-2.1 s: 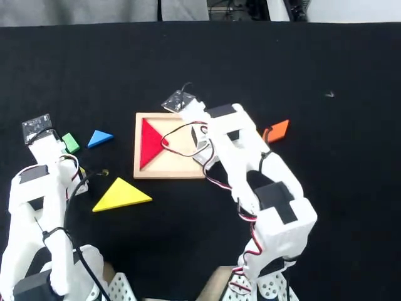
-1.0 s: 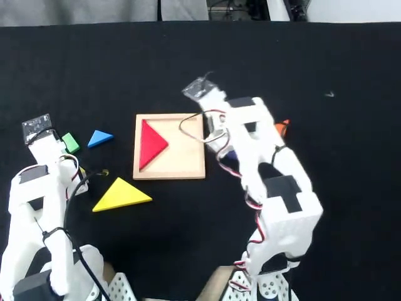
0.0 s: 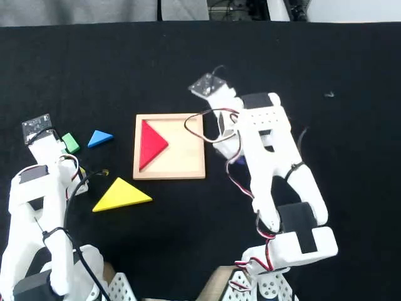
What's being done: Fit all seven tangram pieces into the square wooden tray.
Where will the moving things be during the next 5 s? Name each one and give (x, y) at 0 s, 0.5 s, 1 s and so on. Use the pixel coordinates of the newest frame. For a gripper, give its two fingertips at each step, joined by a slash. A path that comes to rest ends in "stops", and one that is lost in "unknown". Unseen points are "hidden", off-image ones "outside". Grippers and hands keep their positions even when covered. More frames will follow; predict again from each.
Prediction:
purple triangle: (241, 160) (239, 168) (237, 169) (236, 170) hidden hidden hidden hidden hidden hidden hidden
right gripper: (246, 159)/(236, 152) (243, 167)/(233, 160) (239, 170)/(229, 162) (238, 171)/(229, 163) (238, 172)/(228, 164) (237, 172)/(228, 164) (237, 172)/(228, 165) (238, 171)/(230, 163) (240, 170)/(233, 162) (238, 170)/(231, 162) (236, 171)/(229, 163)

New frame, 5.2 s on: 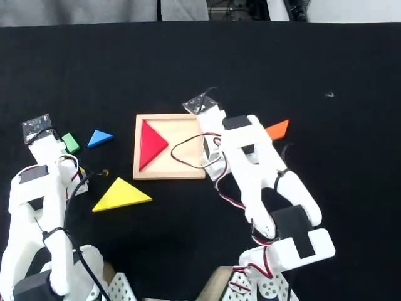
purple triangle: hidden hidden (237, 170) (237, 171) (232, 170) (232, 171) hidden (235, 173) (237, 174) (236, 169) (227, 157)
right gripper: (236, 171)/(229, 163) (238, 170)/(231, 162) (239, 170)/(231, 162) (240, 172)/(232, 162) (234, 173)/(226, 164) (234, 171)/(225, 163) (230, 172)/(221, 164) (234, 171)/(227, 165) (238, 170)/(233, 165) (237, 165)/(233, 160) (228, 154)/(224, 149)

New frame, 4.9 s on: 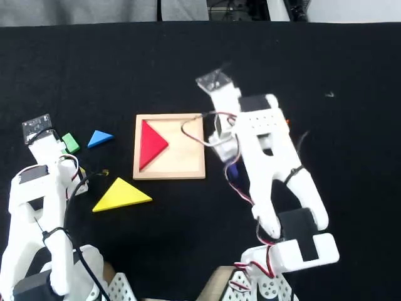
purple triangle: (234, 164) (198, 131) (196, 132) (193, 133) (191, 133) (190, 132) (187, 133) (188, 133) (190, 133) (191, 131) (189, 127)
right gripper: (236, 161)/(232, 156) (200, 129)/(195, 124) (197, 129)/(192, 125) (195, 130)/(190, 126) (193, 130)/(187, 125) (197, 125)/(188, 118) (205, 120)/(197, 113) (190, 143)/(185, 137) (190, 140)/(184, 135) (191, 135)/(186, 131) (195, 129)/(190, 124)

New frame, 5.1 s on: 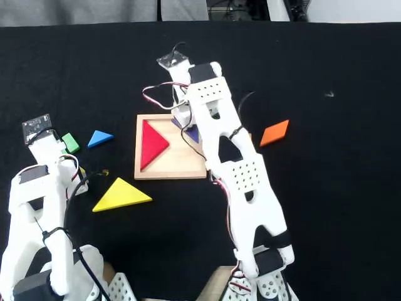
orange parallelogram: (274, 133) (274, 133) (274, 133) (274, 133) (273, 131) (268, 124) (262, 116) (240, 125) (205, 145) (196, 150) (193, 151)
right gripper: (195, 127)/(190, 122) (236, 135)/(233, 128) (277, 142)/(275, 134) (284, 135)/(287, 135) (270, 122)/(279, 130) (266, 116)/(273, 119) (261, 110)/(267, 108) (237, 122)/(242, 117) (201, 145)/(205, 139) (191, 153)/(195, 145) (187, 156)/(193, 147)

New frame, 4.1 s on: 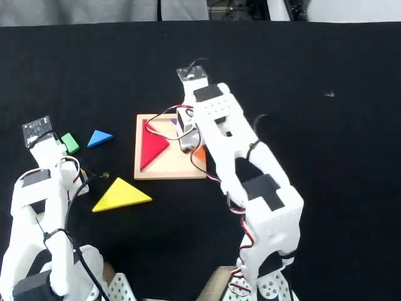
orange parallelogram: (199, 149) (195, 150) (192, 152) stops
left gripper: (81, 177)/(85, 173) (81, 177)/(85, 173) (81, 177)/(85, 173) (81, 177)/(85, 173) (81, 177)/(85, 173) (81, 177)/(85, 173) (77, 177)/(81, 173) (76, 184)/(81, 179) (123, 213)/(130, 209) (122, 209)/(132, 202) (123, 210)/(133, 204)
right gripper: (194, 150)/(197, 144) (190, 153)/(195, 146) (186, 157)/(192, 148) (183, 159)/(190, 149) (185, 156)/(190, 149) (188, 148)/(190, 142) (197, 139)/(195, 134) (229, 159)/(227, 153) (245, 157)/(244, 150) stops

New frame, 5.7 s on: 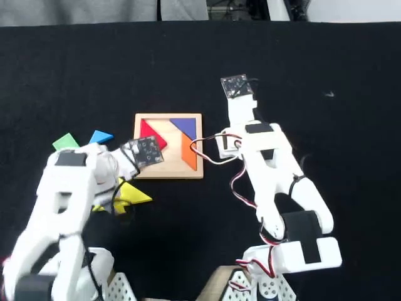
large yellow triangle: (121, 196) (121, 196) (121, 195) (120, 196) (120, 204) (120, 208) (119, 211) (118, 215) (117, 218) (122, 215) (122, 218)
left gripper: (115, 214)/(125, 212) (119, 213)/(127, 211) (122, 211)/(129, 208) (118, 209)/(125, 208) (118, 214)/(124, 213) (116, 218)/(124, 218) (115, 223)/(125, 223) (114, 230)/(125, 230) (113, 236)/(125, 236) (113, 238)/(126, 238) (113, 250)/(125, 250)

